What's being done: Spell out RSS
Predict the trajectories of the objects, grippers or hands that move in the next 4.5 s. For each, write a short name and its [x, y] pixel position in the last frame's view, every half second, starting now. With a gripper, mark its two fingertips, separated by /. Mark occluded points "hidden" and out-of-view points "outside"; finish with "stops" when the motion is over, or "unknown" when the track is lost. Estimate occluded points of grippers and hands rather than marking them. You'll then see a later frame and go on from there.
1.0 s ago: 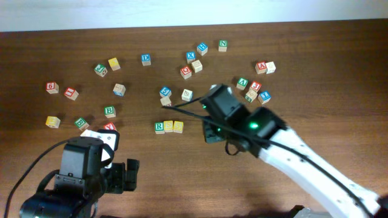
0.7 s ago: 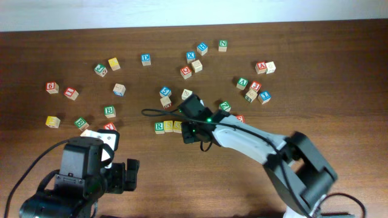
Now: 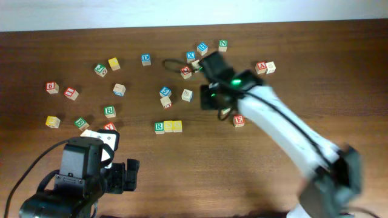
robot's left gripper: [98, 161]/[135, 163] [98, 161]/[135, 163] [98, 161]/[135, 163] [98, 161]/[135, 163] [98, 161]/[135, 163] [98, 161]/[135, 163] [94, 144]/[132, 146] [114, 135]/[146, 138] stops
robot's right gripper: [208, 100]/[208, 100] [252, 167]/[272, 167] [249, 162]/[279, 155] [263, 149]/[293, 138] [261, 140]/[292, 129] [261, 136]/[292, 126] stops

